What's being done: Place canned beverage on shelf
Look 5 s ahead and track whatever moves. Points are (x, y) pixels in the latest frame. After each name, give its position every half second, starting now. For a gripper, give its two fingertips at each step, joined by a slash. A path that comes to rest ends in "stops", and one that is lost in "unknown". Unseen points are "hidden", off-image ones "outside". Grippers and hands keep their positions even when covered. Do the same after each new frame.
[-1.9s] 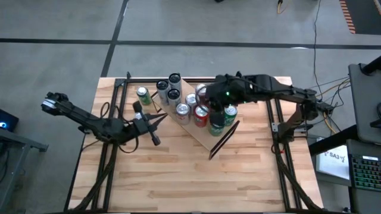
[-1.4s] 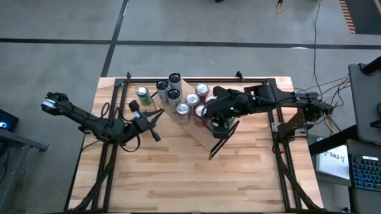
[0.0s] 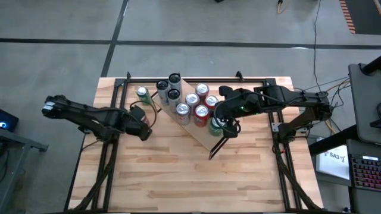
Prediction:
red soda can: (142, 121) (142, 121) hidden hidden hidden hidden hidden (170, 132) (183, 138) (192, 136) (196, 133)
robot's left gripper: (142, 122)/(143, 123) (136, 114)/(146, 120) (134, 111)/(145, 118) (134, 111)/(146, 118) (135, 113)/(147, 118) (137, 114)/(147, 119) (144, 112)/(153, 120) (164, 120)/(165, 135) (182, 129)/(181, 144) (195, 128)/(192, 142) (200, 127)/(196, 141)
robot's right gripper: (210, 116)/(210, 116) (210, 116)/(210, 116) (210, 116)/(210, 116) (210, 116)/(210, 116) (210, 116)/(210, 116) (210, 116)/(210, 116) (210, 117)/(210, 116) (213, 118)/(213, 118) (225, 119)/(225, 118) (232, 122)/(232, 122) (234, 129)/(234, 129)

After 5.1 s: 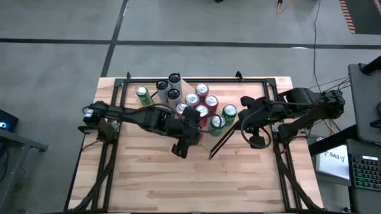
robot's left gripper: (201, 128)/(195, 141) (202, 125)/(197, 138) (203, 123)/(198, 135) (203, 122)/(198, 136) (204, 122)/(199, 137) (204, 121)/(200, 135) (204, 119)/(200, 135) (201, 114)/(196, 132) (191, 115)/(187, 131) (182, 122)/(182, 130) (177, 127)/(178, 130)
robot's right gripper: (234, 129)/(234, 129) (235, 130)/(235, 130) (235, 130)/(235, 130) (235, 130)/(235, 130) (235, 130)/(235, 130) (235, 130)/(235, 130) (235, 130)/(235, 130) (234, 130)/(234, 130) (223, 130)/(223, 130) (210, 133)/(210, 133) (201, 130)/(201, 130)

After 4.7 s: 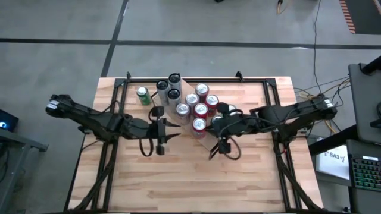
robot's left gripper: (180, 127)/(181, 133) (174, 127)/(175, 129) (172, 125)/(172, 126) (172, 124)/(172, 126) (172, 124)/(172, 126) (172, 125)/(172, 127) (172, 125)/(172, 127) (172, 125)/(172, 127) (172, 125)/(172, 127) (173, 125)/(173, 127) (180, 130)/(180, 131)
robot's right gripper: (205, 130)/(205, 130) (202, 130)/(202, 130) (205, 131)/(205, 131) (201, 130)/(201, 130) (200, 130)/(200, 130) (196, 122)/(196, 122) (192, 121)/(192, 121) (191, 121)/(191, 121) (190, 119)/(190, 119) (199, 119)/(199, 118) (205, 130)/(205, 130)

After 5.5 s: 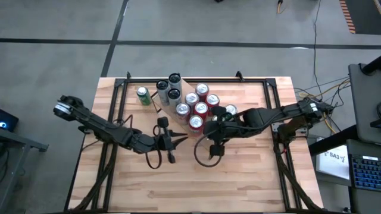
robot's left gripper: (187, 134)/(187, 136) (192, 136)/(192, 138) (193, 133)/(193, 135) (193, 131)/(193, 133) (189, 129)/(190, 131) (180, 126)/(180, 128) (168, 119)/(169, 121) (160, 123)/(160, 125) (153, 121)/(154, 123) stops
robot's right gripper: (205, 131)/(205, 131) (204, 132)/(204, 131) (203, 127)/(203, 127) (202, 127)/(202, 127) (203, 126)/(203, 126) (198, 118)/(198, 118) (197, 119)/(197, 119) (196, 107)/(196, 106) (197, 102)/(197, 102) (204, 104)/(204, 104) (204, 107)/(205, 107)

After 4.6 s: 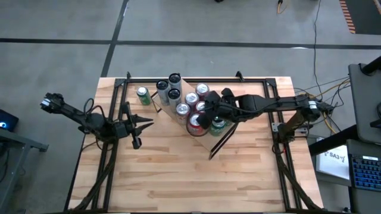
robot's right gripper: (205, 105)/(205, 105) (204, 108)/(204, 108) (204, 109)/(204, 109) (202, 118)/(202, 118) (200, 129)/(200, 129) (199, 127)/(199, 127) (198, 125)/(198, 125) (201, 113)/(201, 113) (217, 95)/(217, 95) stops

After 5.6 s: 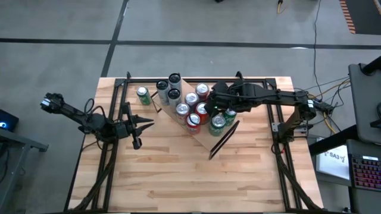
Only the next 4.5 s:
robot's left gripper: (153, 121)/(154, 123) (153, 121)/(154, 123) (153, 121)/(154, 123) (153, 121)/(154, 123) (162, 135)/(162, 137) (171, 137)/(171, 139) stops
robot's right gripper: (218, 96)/(218, 96) (216, 98)/(216, 98) (214, 99)/(214, 99) (210, 100)/(210, 100) (196, 120)/(196, 120) (190, 132)/(190, 132) (190, 127)/(190, 127) stops

